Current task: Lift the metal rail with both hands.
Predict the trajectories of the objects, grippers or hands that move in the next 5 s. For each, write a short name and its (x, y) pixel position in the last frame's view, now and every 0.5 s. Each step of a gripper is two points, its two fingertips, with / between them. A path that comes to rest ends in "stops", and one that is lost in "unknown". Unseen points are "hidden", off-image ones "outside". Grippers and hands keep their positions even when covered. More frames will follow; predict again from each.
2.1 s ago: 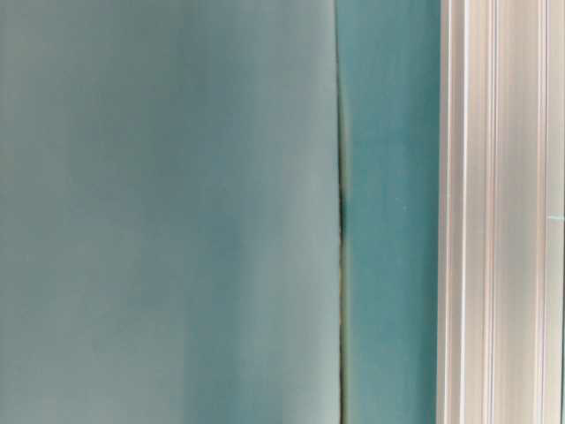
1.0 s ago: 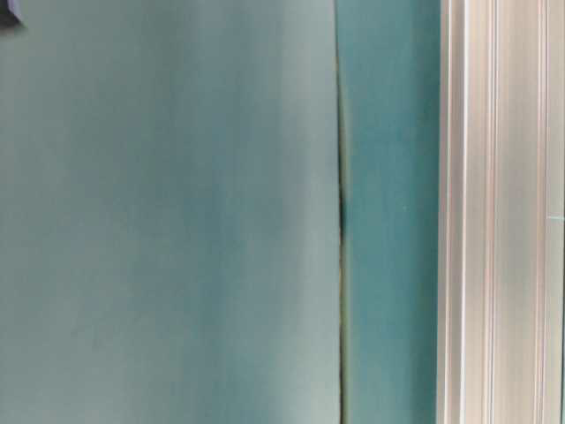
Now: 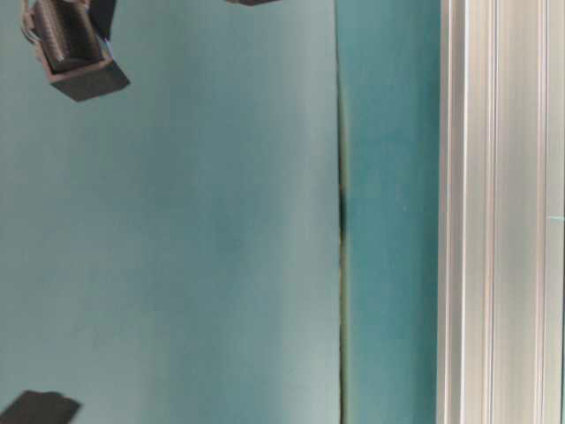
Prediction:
aluminium metal rail: (501, 214) (501, 214) (501, 214) (501, 214) (499, 214) (329, 212) (125, 210) (3, 210) hidden hidden hidden

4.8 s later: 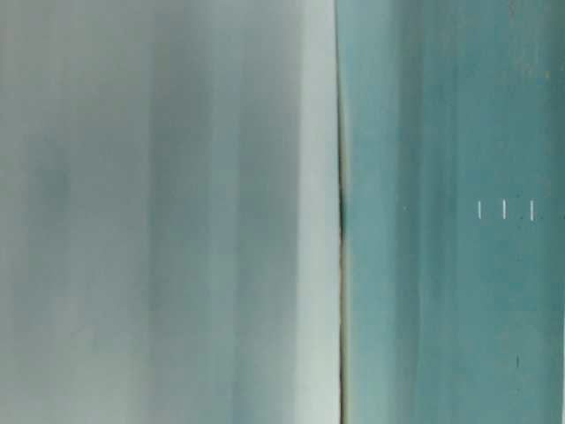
aluminium metal rail: hidden (181, 213) (265, 213) (383, 212) (455, 208) (480, 214) (490, 215) (498, 213) stops

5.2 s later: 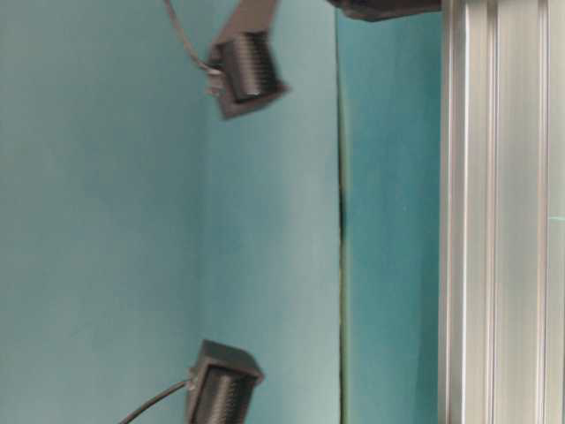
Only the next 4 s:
right gripper: (494, 4)/(494, 0) (293, 16)/(288, 3) outside outside outside outside outside outside outside

